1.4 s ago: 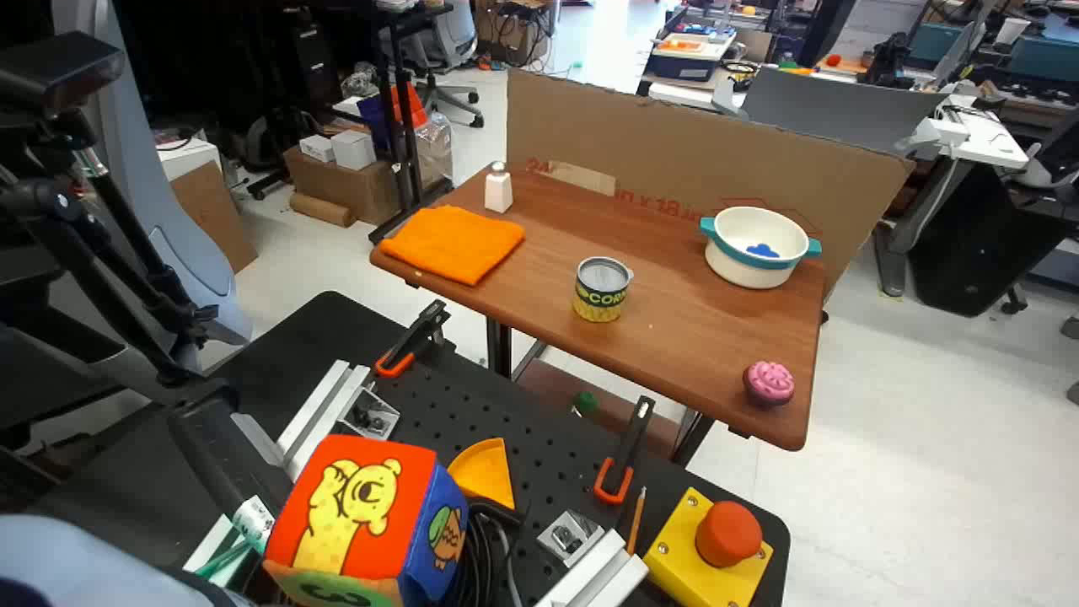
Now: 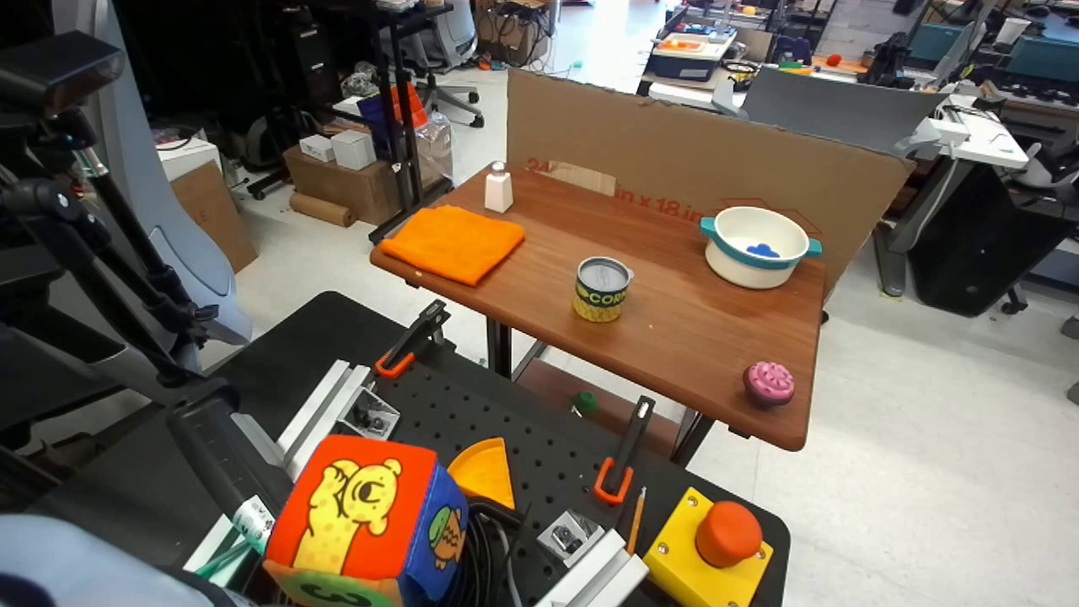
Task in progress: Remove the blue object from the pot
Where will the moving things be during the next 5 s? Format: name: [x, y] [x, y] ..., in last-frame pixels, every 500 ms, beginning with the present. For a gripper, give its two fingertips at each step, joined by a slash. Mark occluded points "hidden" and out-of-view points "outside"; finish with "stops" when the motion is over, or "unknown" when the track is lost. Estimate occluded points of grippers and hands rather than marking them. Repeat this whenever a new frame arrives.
blue block: [760, 261] [760, 261] [760, 261] [760, 261] [760, 261] [760, 261] [760, 261] [760, 261] [760, 261] [759, 261] [759, 229]
gripper: outside/[926, 14] [1070, 69]/[925, 22] [954, 133]/[867, 91] [869, 197]/[799, 164] [816, 229]/[752, 200] [798, 237]/[735, 212] [790, 245]/[730, 220] [788, 254]/[728, 230] [782, 265]/[730, 244] [767, 268]/[742, 258] [771, 233]/[745, 224]

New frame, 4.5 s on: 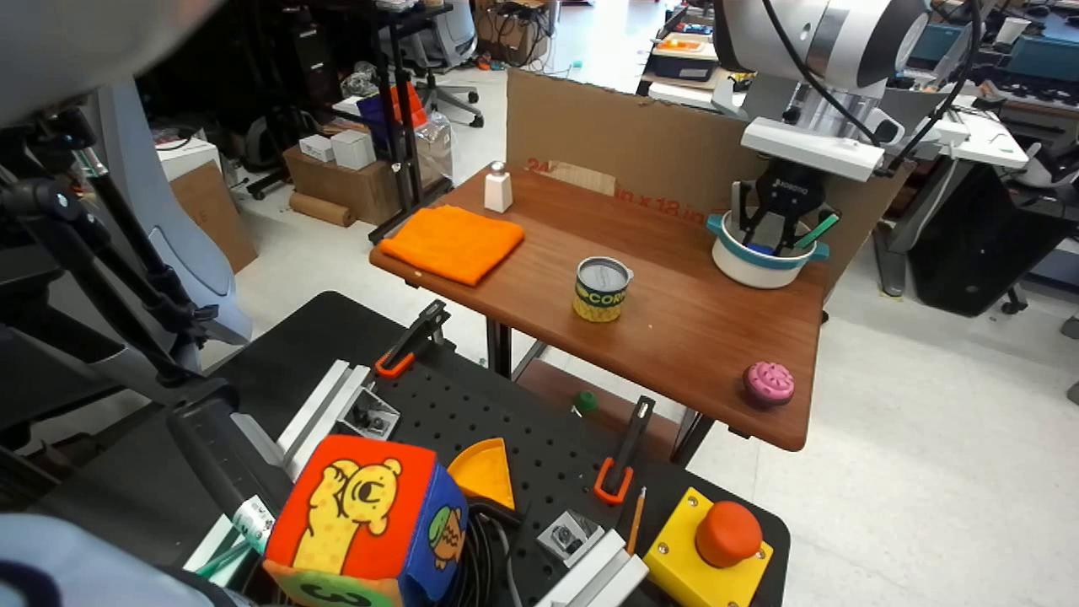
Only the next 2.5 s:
blue block: [759, 261] [758, 226] [747, 175] [733, 237] [719, 298] [708, 347]
gripper: [767, 268]/[742, 258] [772, 229]/[746, 220] [762, 182]/[733, 174] [710, 252]/[680, 242] [701, 320]/[671, 308] [731, 356]/[692, 343]

